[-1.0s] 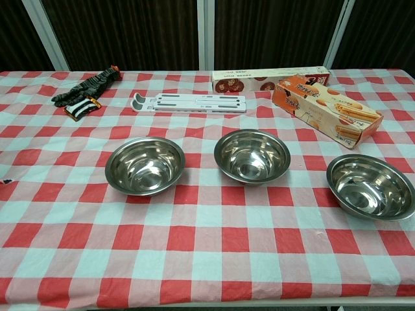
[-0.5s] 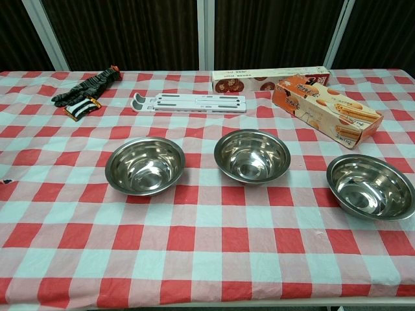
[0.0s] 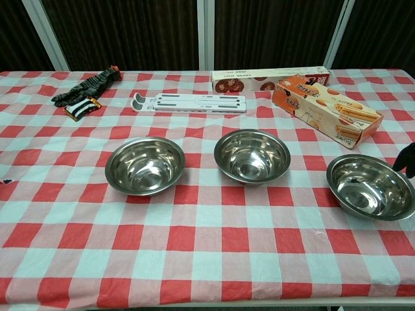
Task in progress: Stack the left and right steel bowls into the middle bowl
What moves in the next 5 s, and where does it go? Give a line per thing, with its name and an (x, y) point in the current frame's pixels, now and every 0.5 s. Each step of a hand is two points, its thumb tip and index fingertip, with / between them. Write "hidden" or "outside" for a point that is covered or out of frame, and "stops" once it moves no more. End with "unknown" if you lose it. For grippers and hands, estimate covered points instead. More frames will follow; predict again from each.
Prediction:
steel bowl: (370, 188) (369, 186) (371, 181) (377, 176) (370, 162) (326, 122) (261, 134) (245, 158) (244, 154) stops
steel bowl: (252, 157) (252, 157) (252, 157) (252, 157) (252, 157) (252, 157) (251, 157) (246, 158) (244, 155) stops
right robot hand: (414, 217)/(395, 170) (390, 222)/(372, 186) (374, 210)/(368, 195) (374, 200)/(377, 191) (371, 178)/(378, 168) (332, 136)/(347, 121) (273, 149)/(268, 131) (284, 171)/(252, 132) (321, 135)/(269, 51) (344, 104)/(295, 8) outside

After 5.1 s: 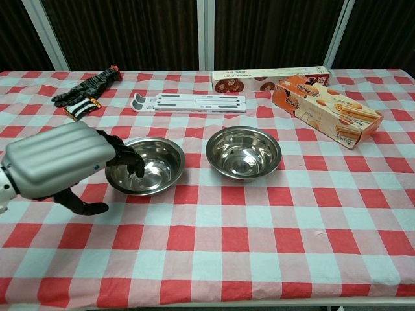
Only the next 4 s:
steel bowl: (145, 167) (147, 167) (156, 168) (172, 147) (244, 124) (242, 148) (244, 153) stops
left robot hand: (107, 207)/(140, 176) (128, 207)/(147, 189) (143, 200)/(144, 193) (160, 183)/(158, 176) (226, 160)/(225, 152) (224, 173)/(243, 147) (155, 122)/(209, 78) outside outside

